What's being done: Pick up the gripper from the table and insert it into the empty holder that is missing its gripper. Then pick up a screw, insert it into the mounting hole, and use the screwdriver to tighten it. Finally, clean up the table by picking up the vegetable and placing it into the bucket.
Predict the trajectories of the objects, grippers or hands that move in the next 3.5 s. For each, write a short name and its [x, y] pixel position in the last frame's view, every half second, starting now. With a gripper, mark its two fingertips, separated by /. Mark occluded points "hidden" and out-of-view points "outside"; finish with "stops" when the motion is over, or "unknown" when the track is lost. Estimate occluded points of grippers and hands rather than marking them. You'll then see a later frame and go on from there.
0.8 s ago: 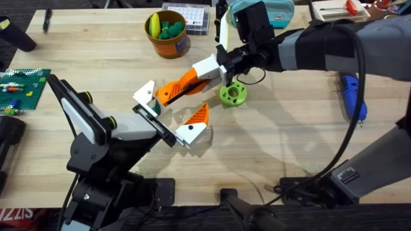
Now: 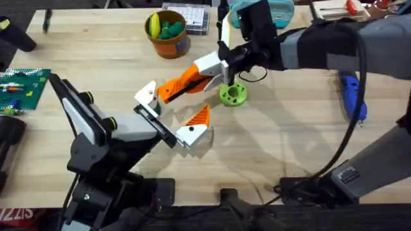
orange gripper finger: [173, 90] [171, 92] [167, 93] [164, 92] [162, 92] [162, 91] [163, 91] [169, 93]
right gripper: [179, 86]/[181, 92] [174, 87]/[177, 93] [167, 88]/[171, 94] [161, 88]/[165, 94] [158, 87]/[163, 93] [157, 86]/[162, 93] [157, 86]/[162, 94] [157, 86]/[167, 97]

